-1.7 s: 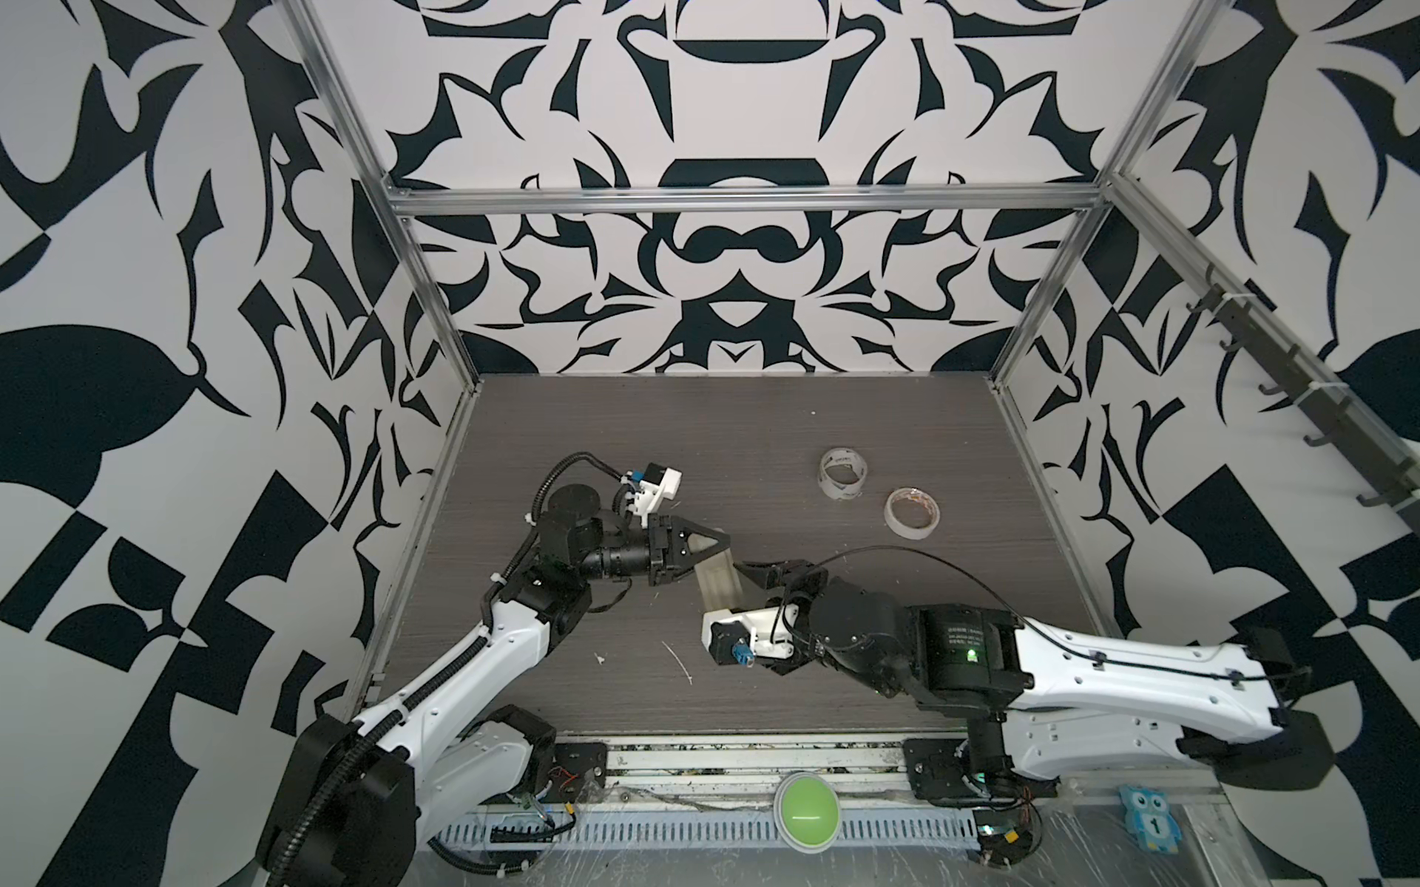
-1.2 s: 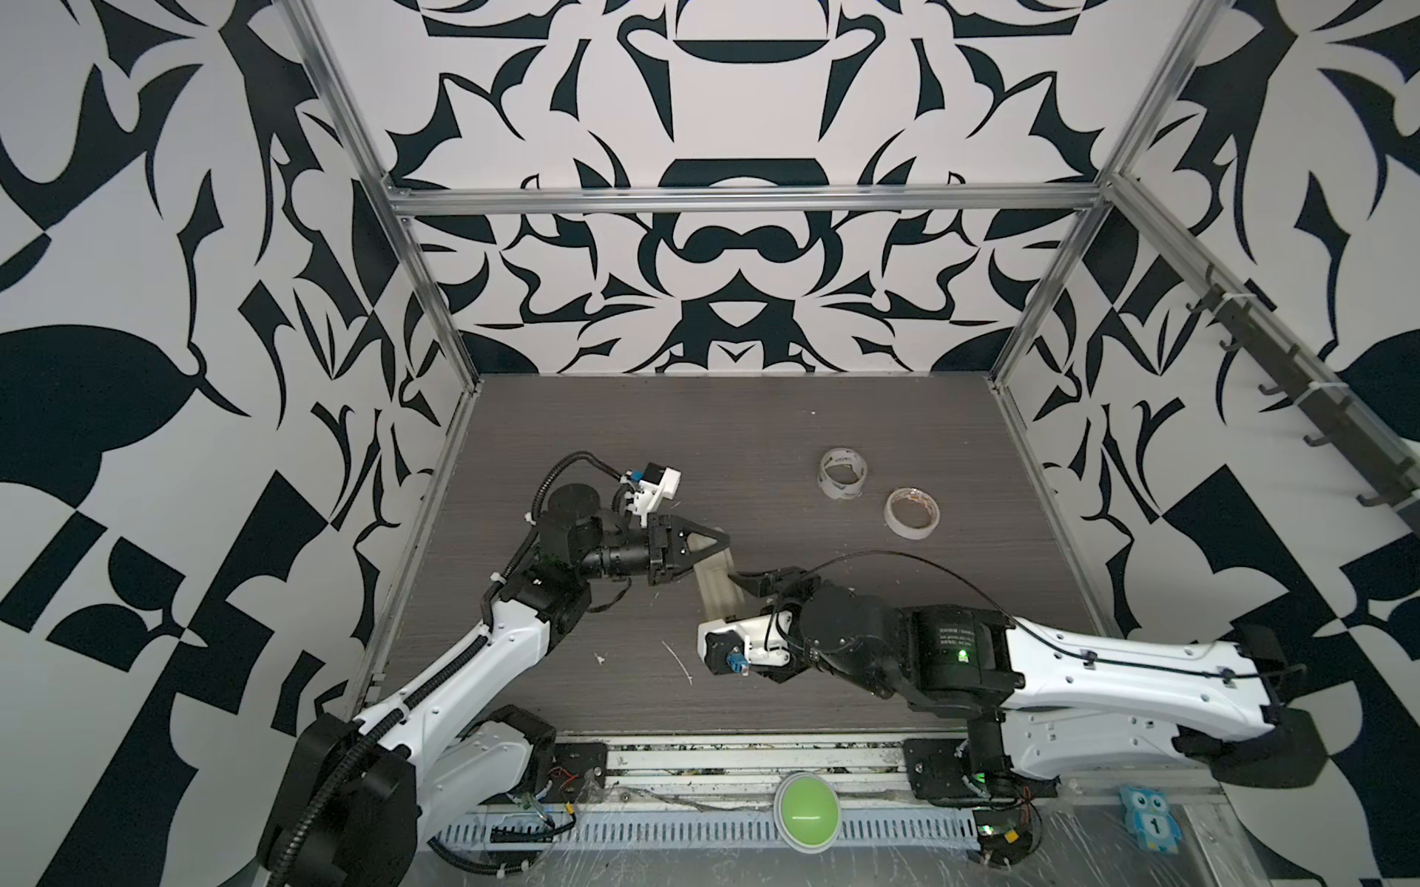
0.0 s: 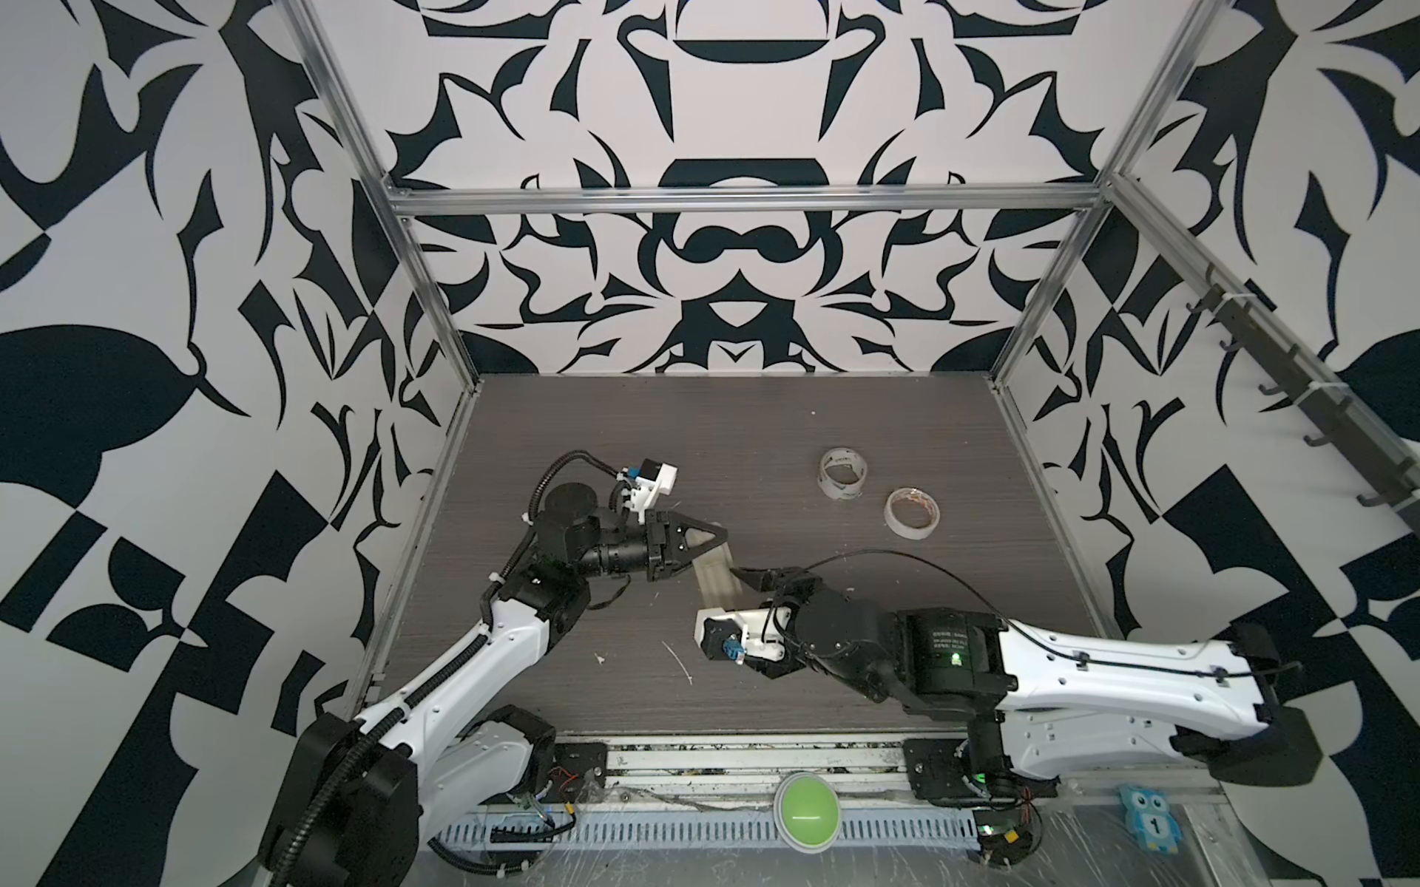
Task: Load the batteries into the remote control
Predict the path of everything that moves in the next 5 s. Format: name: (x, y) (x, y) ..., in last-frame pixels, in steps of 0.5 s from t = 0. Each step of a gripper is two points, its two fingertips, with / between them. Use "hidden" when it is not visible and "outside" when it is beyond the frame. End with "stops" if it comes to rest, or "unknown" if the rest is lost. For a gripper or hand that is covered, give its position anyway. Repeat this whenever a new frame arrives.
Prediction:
beige remote control: (717, 579) (717, 575) (718, 574) (718, 580) (711, 577) (700, 560) (695, 548) (695, 545) stops
beige battery cover: (719, 590) (719, 586) (721, 584) (721, 588) (714, 587) (704, 571) (699, 558) stops
robot's left gripper: (725, 543)/(727, 538) (723, 538)/(725, 532) (724, 540)/(726, 534) (721, 537)/(723, 532) (715, 537)/(717, 534) (700, 514)/(702, 512) (694, 504)/(695, 502) stops
robot's right gripper: (726, 613)/(733, 568) (725, 606)/(732, 562) (723, 592)/(733, 548) (726, 590)/(740, 543) (732, 578)/(754, 530) (776, 527)/(783, 489) (767, 544)/(764, 510) (739, 572)/(742, 533) (718, 584)/(723, 544) (711, 575)/(717, 537) (707, 569)/(714, 535)

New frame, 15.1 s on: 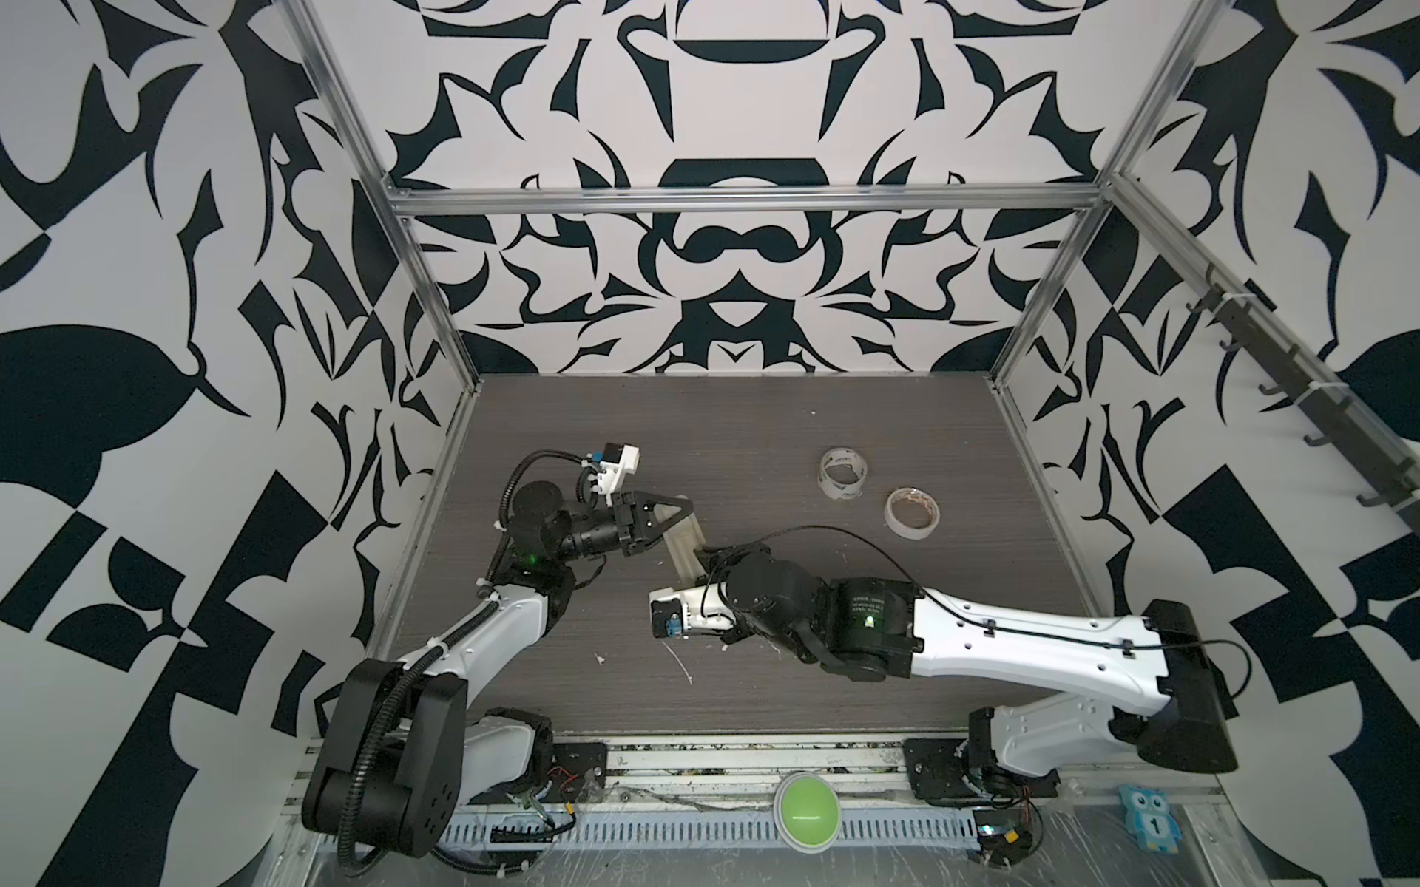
beige remote control: (688, 548) (688, 547) (688, 546) (688, 546) (688, 546) (689, 549) (693, 553) (689, 550) (666, 552) (636, 562) (618, 564)
beige battery cover: (690, 559) (690, 558) (690, 557) (690, 557) (690, 557) (690, 559) hidden (732, 710) (732, 735) (732, 750) (732, 750)
robot's left gripper: (693, 513)/(693, 509) (693, 513)/(694, 509) (693, 513)/(693, 508) (692, 511)/(693, 506) (692, 511)/(693, 506) (692, 515)/(693, 510) (695, 525)/(696, 520) (693, 521)/(694, 516) (668, 519)/(670, 513) (630, 532)/(633, 524) (601, 536)/(605, 527)
robot's right gripper: (699, 578)/(699, 547) (699, 577)/(698, 547) (698, 576)/(698, 547) (698, 574)/(698, 545) (698, 573)/(699, 546) (698, 575)/(699, 548) (694, 552)/(699, 525) (696, 550)/(700, 523) (711, 548)/(720, 516) (748, 615)/(760, 570) (733, 707)/(738, 659)

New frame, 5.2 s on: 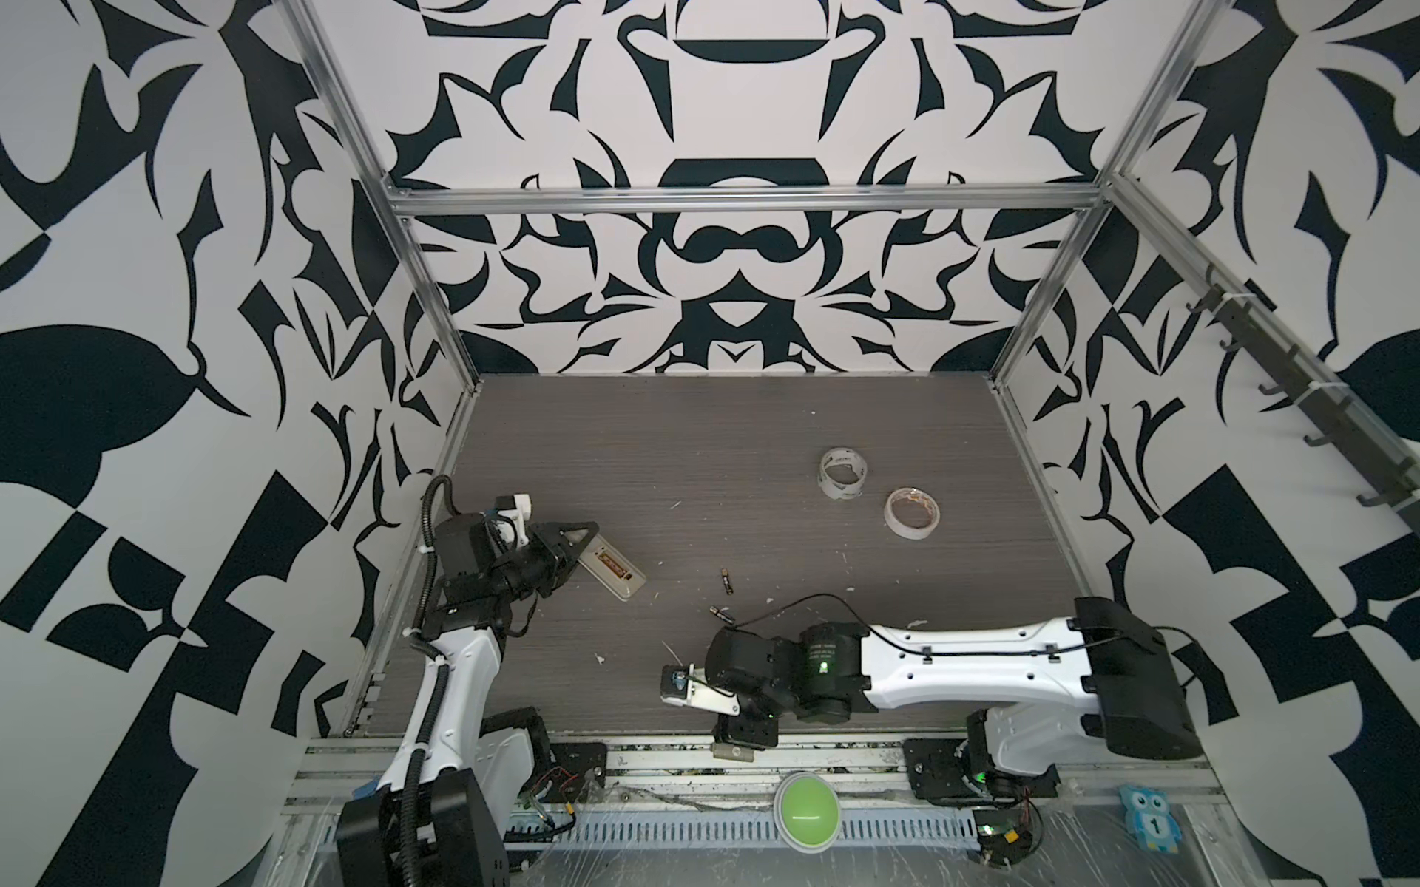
beige battery cover: (732, 750) hidden hidden hidden hidden hidden (756, 655) (768, 650) stops
robot's right gripper: (716, 732)/(719, 686) (711, 750)/(714, 714) (715, 753)/(717, 724) (712, 756)/(714, 732) (711, 747)/(711, 740) (730, 704)/(730, 700) (762, 635)/(765, 628) (726, 608)/(739, 584) (707, 616)/(716, 598) stops

